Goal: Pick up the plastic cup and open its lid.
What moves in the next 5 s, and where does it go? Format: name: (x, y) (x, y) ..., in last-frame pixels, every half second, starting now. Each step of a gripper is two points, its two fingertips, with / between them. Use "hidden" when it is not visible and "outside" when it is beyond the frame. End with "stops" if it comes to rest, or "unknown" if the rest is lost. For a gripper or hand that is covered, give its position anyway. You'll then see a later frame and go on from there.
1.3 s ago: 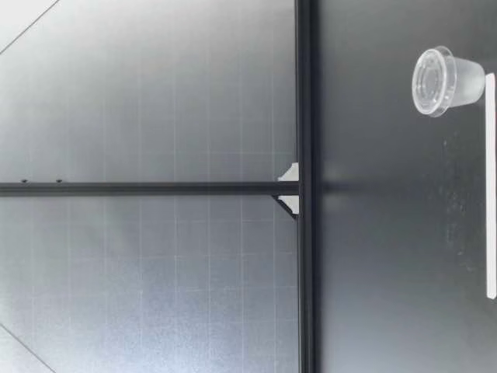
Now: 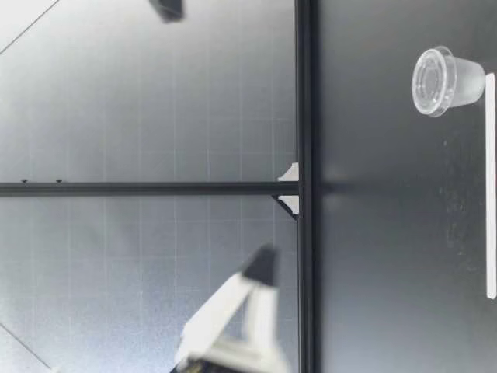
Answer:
clear plastic cup with lid: (448, 82) (448, 82) (448, 82) (449, 79) (447, 83) (446, 101) (439, 113) (283, 164) (184, 193) (176, 194) (182, 194)
robot's left gripper: (264, 262)/(267, 264) (363, 178)/(401, 177) (423, 136)/(473, 128) (423, 117)/(473, 106) (427, 112)/(477, 99) (428, 110)/(474, 99) (439, 114)/(469, 107) (268, 177)/(274, 175) (194, 201)/(188, 206) stops
robot's right gripper: (148, 3)/(148, 3) (268, 49)/(268, 49) (357, 67)/(357, 67) (384, 49)/(384, 49) (411, 48)/(411, 48) (425, 66)/(425, 66) (380, 63)/(380, 63) (115, 63)/(115, 63) (152, 75)/(85, 99) (185, 131)/(104, 137) (153, 138)/(73, 139)

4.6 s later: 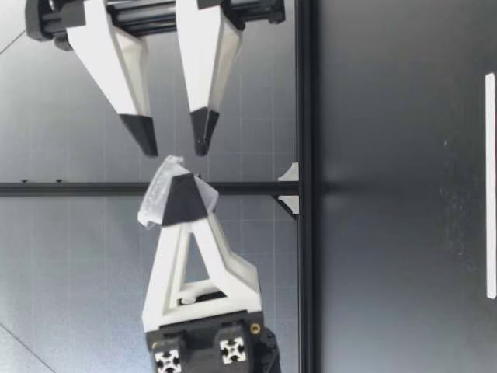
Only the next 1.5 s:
clear plastic cup with lid: (176, 194) (183, 194) (182, 205) (181, 217)
robot's left gripper: (191, 201)/(184, 207) (206, 198)/(200, 204) (207, 200)/(202, 206) (198, 219)/(196, 227)
robot's right gripper: (187, 134)/(106, 140) (116, 124)/(37, 120) (117, 90)/(55, 92) (123, 89)/(124, 102)

